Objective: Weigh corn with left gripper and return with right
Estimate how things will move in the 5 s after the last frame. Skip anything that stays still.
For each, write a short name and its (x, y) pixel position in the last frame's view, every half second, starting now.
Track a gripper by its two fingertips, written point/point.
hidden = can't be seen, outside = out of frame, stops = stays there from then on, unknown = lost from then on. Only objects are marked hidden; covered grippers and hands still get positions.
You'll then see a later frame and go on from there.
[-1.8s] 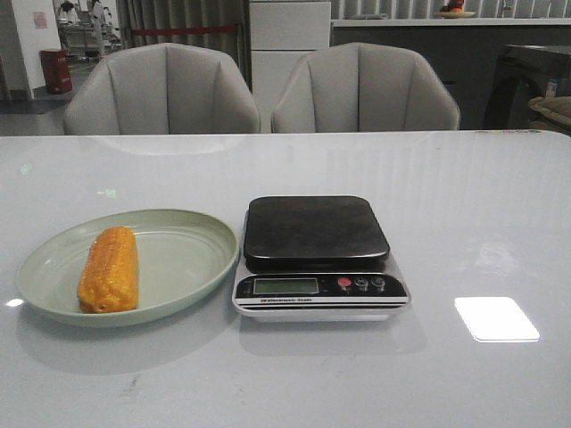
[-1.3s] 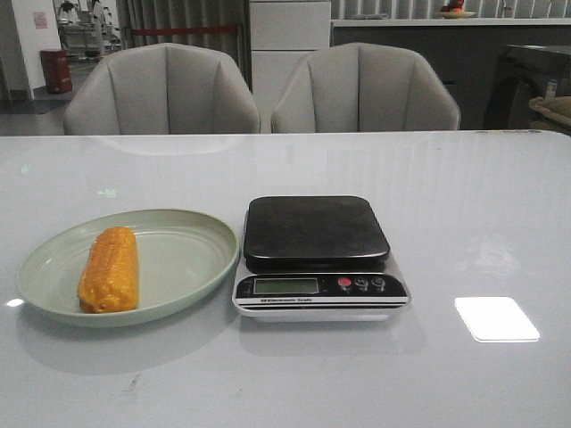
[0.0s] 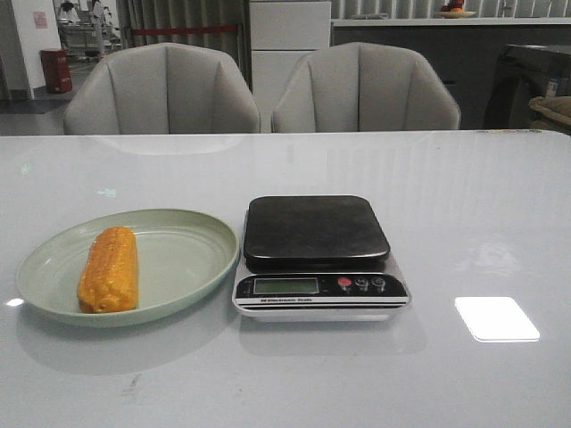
orange corn cob: (111, 269) (111, 269) (111, 269) (108, 271) (154, 227) (270, 186) (307, 217) stops
robot's left gripper: outside outside (50, 204)/(122, 200) (92, 292)/(158, 289) (143, 270)/(175, 268) (275, 212)/(307, 208) (303, 238)/(348, 233) (281, 138)/(329, 132) (62, 59)/(117, 50) outside outside

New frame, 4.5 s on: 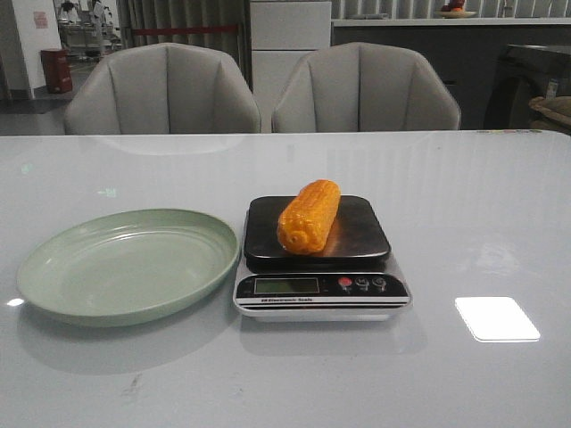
orange corn cob: (310, 217) (310, 217) (310, 217) (310, 217) (309, 217) (292, 198) (215, 208) (133, 246) (109, 267) stops
robot's right gripper: outside outside outside (420, 70)/(499, 81) (287, 159)/(357, 171) (271, 243)/(334, 250) (172, 216)/(225, 224) (94, 271)/(162, 279) (139, 197)/(214, 200) (277, 91)/(352, 95) (470, 38)/(553, 55)

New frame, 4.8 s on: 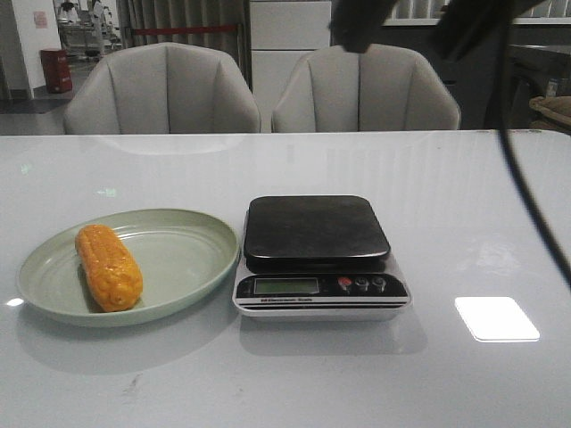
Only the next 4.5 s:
robot's right gripper: (358, 70)/(441, 79) outside outside outside outside outside outside outside outside outside

